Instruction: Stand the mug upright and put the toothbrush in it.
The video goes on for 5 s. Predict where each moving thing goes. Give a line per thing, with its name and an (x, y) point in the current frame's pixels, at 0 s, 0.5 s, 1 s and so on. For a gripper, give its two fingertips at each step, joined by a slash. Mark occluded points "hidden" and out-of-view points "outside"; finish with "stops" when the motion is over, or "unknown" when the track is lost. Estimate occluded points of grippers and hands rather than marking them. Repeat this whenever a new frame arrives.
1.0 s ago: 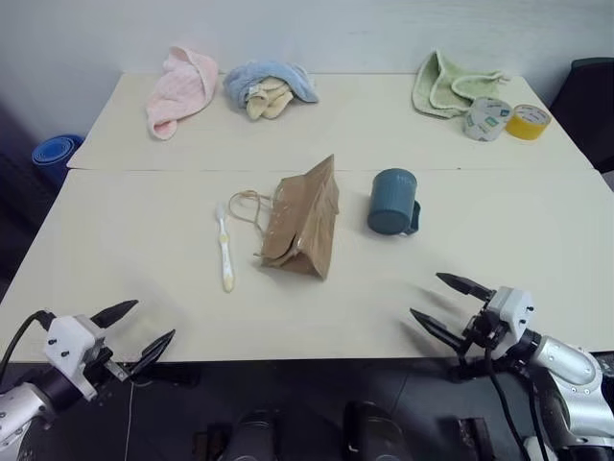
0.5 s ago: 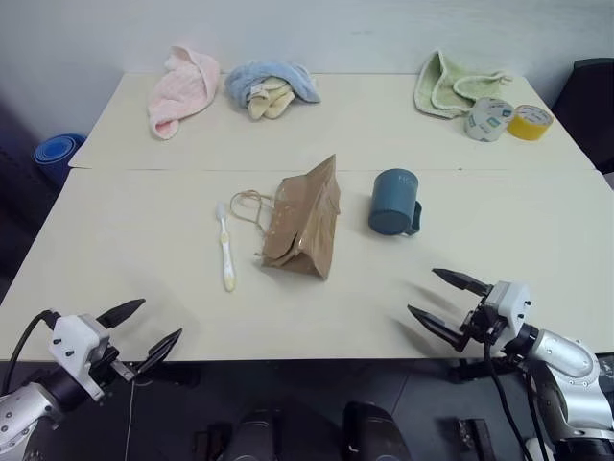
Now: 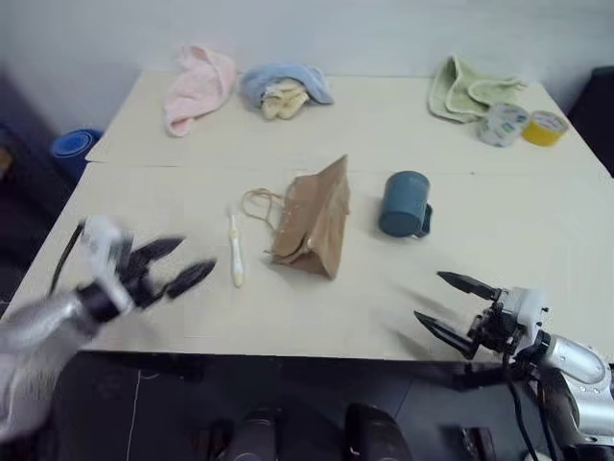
brown paper bag: (312, 220) (312, 220) (335, 203) (114, 160) (92, 254) (81, 262) (66, 256) (66, 256) (74, 257) (74, 257) (80, 255)
blue mug: (405, 205) (401, 203) (400, 203) (398, 203) (400, 203) (389, 200) (379, 197) (371, 204) (318, 214) (327, 254) (336, 251)
white and yellow toothbrush: (235, 246) (231, 246) (231, 247) (228, 247) (230, 247) (219, 249) (215, 249) (213, 249) (218, 247) stops
left gripper: (185, 238)/(217, 260) (312, 232)/(322, 240) (329, 199)/(331, 204) (102, 179)/(106, 183) (71, 233)/(106, 244) (149, 189)/(170, 236) (237, 244)/(256, 294) (239, 259)/(256, 308) (204, 257)/(231, 291) (184, 255)/(215, 286) (108, 303)/(152, 314)
right gripper: (436, 273)/(413, 310) (438, 246)/(409, 291) (439, 244)/(408, 288) (417, 229)/(390, 274) (442, 226)/(418, 262) (419, 212)/(417, 216) (396, 205)/(394, 213) (392, 203)/(391, 210) (342, 187)/(340, 196) (342, 217)/(345, 246) (415, 231)/(402, 278)

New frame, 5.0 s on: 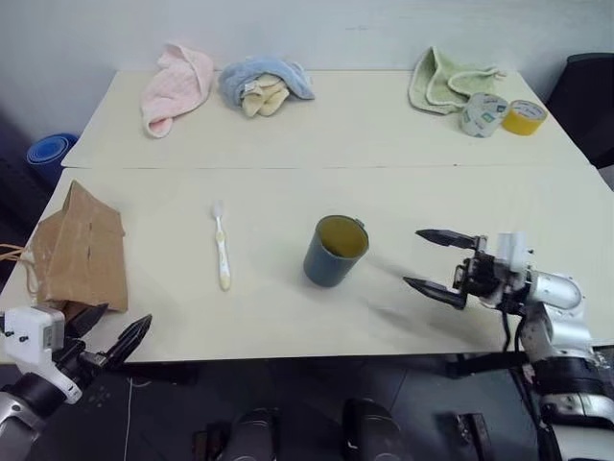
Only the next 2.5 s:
brown paper bag: (80, 255) (92, 249) (99, 246) (98, 245) (92, 254) (92, 254)
white and yellow toothbrush: (222, 247) (230, 245) (235, 245) (243, 184) (366, 149) (361, 230)
left gripper: (108, 303)/(152, 314) (170, 279)/(196, 284) (230, 250)/(236, 255) (239, 198)/(244, 202) (356, 174)/(366, 183) (337, 198)/(355, 237)
right gripper: (415, 231)/(402, 278) (421, 233)/(404, 284) (418, 232)/(397, 283) (455, 229)/(428, 279) (477, 226)/(441, 274) (482, 242)/(447, 285)

